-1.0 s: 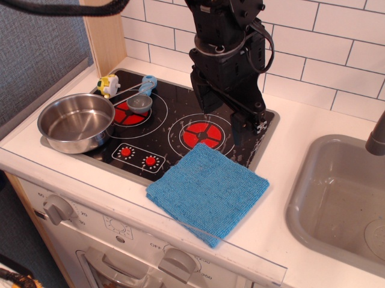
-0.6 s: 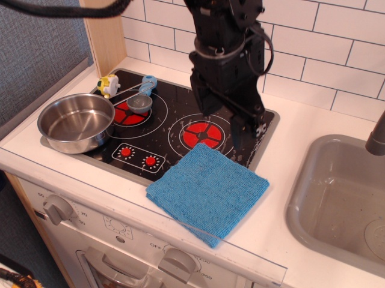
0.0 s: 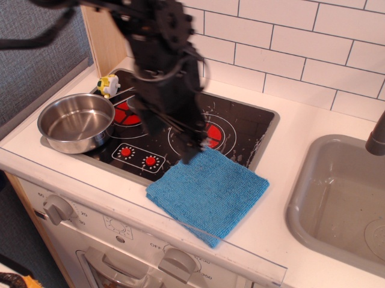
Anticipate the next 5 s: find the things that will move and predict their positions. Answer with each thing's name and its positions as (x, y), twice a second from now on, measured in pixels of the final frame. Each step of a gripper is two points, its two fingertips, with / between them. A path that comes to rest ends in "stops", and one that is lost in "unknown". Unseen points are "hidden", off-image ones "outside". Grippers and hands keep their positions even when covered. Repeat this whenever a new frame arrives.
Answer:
steel saucepan with wire handle: (78, 122) (78, 122) (78, 122) (78, 122) (75, 124) (67, 129) (108, 114) (160, 93) (225, 86) (230, 97) (235, 108)
black robot gripper: (154, 133)/(186, 163) (109, 125)/(140, 152) (95, 129)/(126, 154) (80, 134)/(112, 156) (82, 140)/(101, 156) (85, 143)/(95, 153) (126, 128)/(134, 136) (177, 108)/(185, 115) (238, 102)/(245, 110) (241, 113)/(251, 127) (243, 124)/(256, 143)

